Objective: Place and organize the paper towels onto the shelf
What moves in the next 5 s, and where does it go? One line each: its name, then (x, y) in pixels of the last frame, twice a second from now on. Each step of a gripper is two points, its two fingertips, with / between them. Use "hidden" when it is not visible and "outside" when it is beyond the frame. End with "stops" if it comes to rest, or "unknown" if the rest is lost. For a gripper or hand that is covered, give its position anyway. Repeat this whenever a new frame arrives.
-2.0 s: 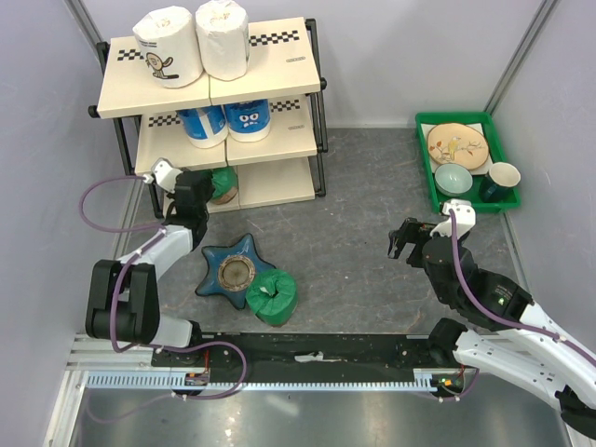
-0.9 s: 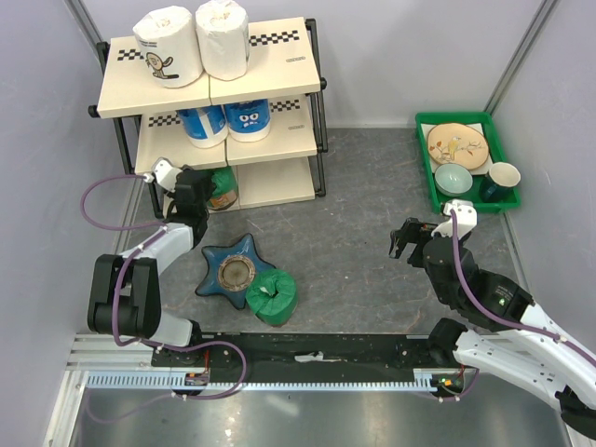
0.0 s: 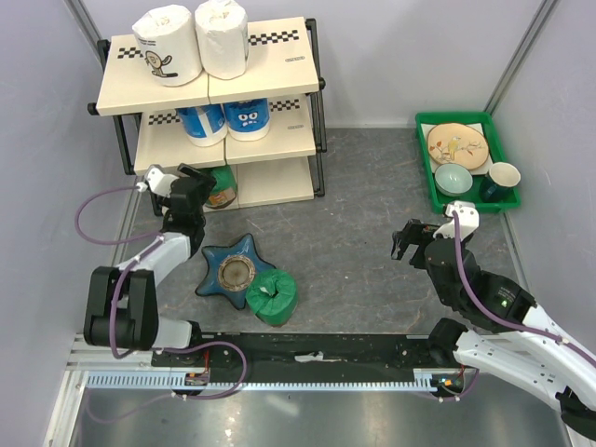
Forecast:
green-wrapped paper towel roll: (272, 297) (272, 297) (272, 297) (272, 297) (272, 297) (275, 294) (278, 292) (287, 254) (269, 204) (258, 188) (250, 183)
robot's left gripper: (190, 191)/(204, 171) (188, 194)/(202, 174) (187, 215)/(206, 198) (192, 221)/(213, 207) (193, 223)/(214, 209) (196, 223)/(219, 211) (198, 223)/(222, 213) (199, 224)/(223, 213) (196, 226)/(220, 215) (190, 228)/(214, 215) (190, 229)/(214, 216)
robot's right gripper: (395, 233)/(430, 238) (382, 239)/(417, 239) (325, 255)/(355, 245) (285, 290)/(312, 273) (274, 292)/(301, 275) (274, 290)/(297, 276) (281, 281)/(296, 273) (297, 241)/(313, 239) (276, 197)/(292, 196) (266, 181)/(281, 180) (258, 175)/(273, 174)

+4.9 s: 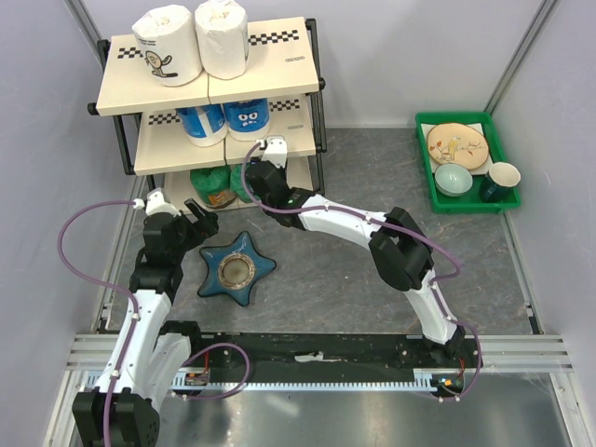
robot's left gripper: (190, 229)/(214, 216) (190, 229)/(214, 216) (190, 229)/(214, 216) (187, 230)/(211, 216) (188, 230)/(212, 216) (195, 228)/(213, 215) (193, 224)/(211, 210) (186, 216)/(204, 202) (187, 214)/(205, 200) (189, 210)/(207, 196) (192, 208)/(209, 194)
robot's right gripper: (258, 174)/(273, 173) (256, 175)/(272, 174) (252, 168)/(274, 167) (251, 172)/(278, 170) (252, 175)/(280, 171) (265, 200)/(291, 192) (264, 202)/(289, 195) (266, 194)/(291, 188) (260, 193)/(285, 187) stops

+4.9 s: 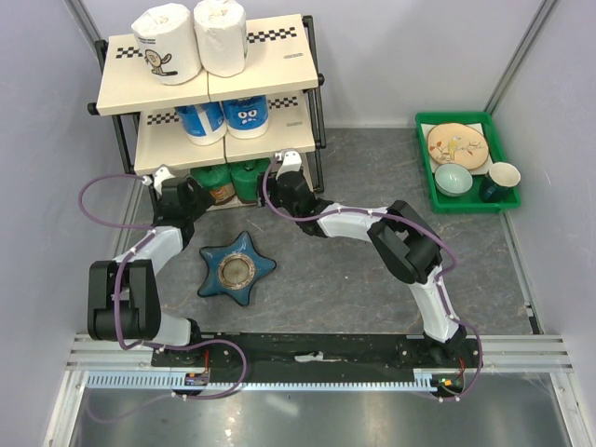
robot's left gripper: (192, 209)/(209, 194) (193, 207)/(210, 193) (198, 206)/(215, 193) (200, 207)/(217, 194) (200, 208)/(218, 194) (198, 199)/(214, 186) (203, 198)/(219, 184) (203, 196)/(219, 183) (207, 198)/(224, 185) (201, 209)/(219, 197) (195, 212)/(216, 203)
robot's right gripper: (258, 189)/(283, 184) (257, 190)/(280, 186) (256, 191)/(279, 187) (253, 190)/(277, 185) (253, 189)/(276, 184) (253, 189)/(277, 184) (254, 189)/(277, 184) (252, 183)/(276, 179) (262, 193)/(285, 187) (271, 200)/(296, 192) (288, 211)/(315, 203)

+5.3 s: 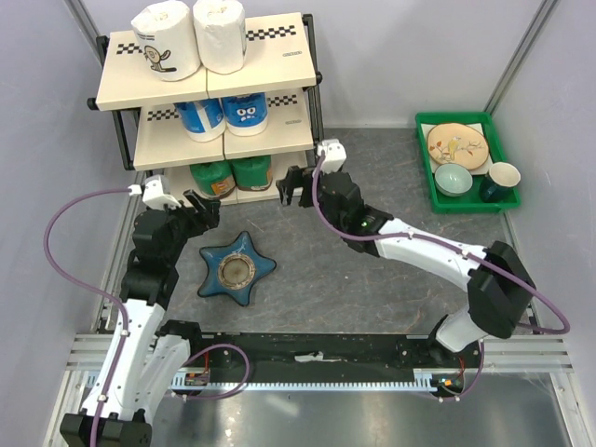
robot's right gripper: (279, 182)/(310, 176) (256, 149)/(284, 142) (266, 132)/(281, 128) (278, 126)/(287, 124) (274, 107)/(281, 106) (272, 106)/(279, 104) (269, 104)/(275, 101) (266, 103)/(272, 101) (264, 107)/(269, 104) (274, 115)/(279, 112) (284, 157)/(303, 147)

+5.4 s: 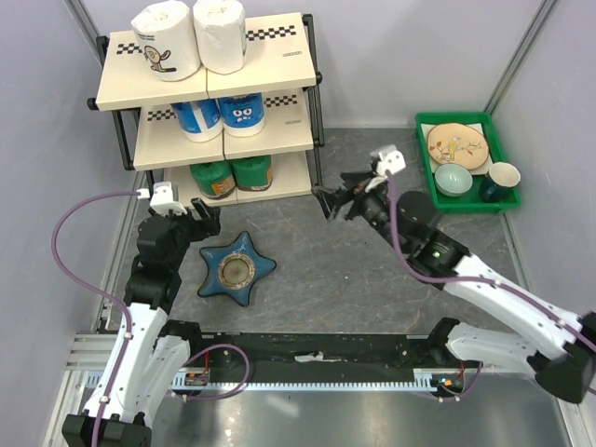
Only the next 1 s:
robot's left gripper: (191, 211)/(218, 207) (185, 212)/(216, 207) (179, 209)/(210, 203)
robot's right gripper: (314, 187)/(342, 173) (372, 231)/(404, 226) (390, 237)/(424, 237)

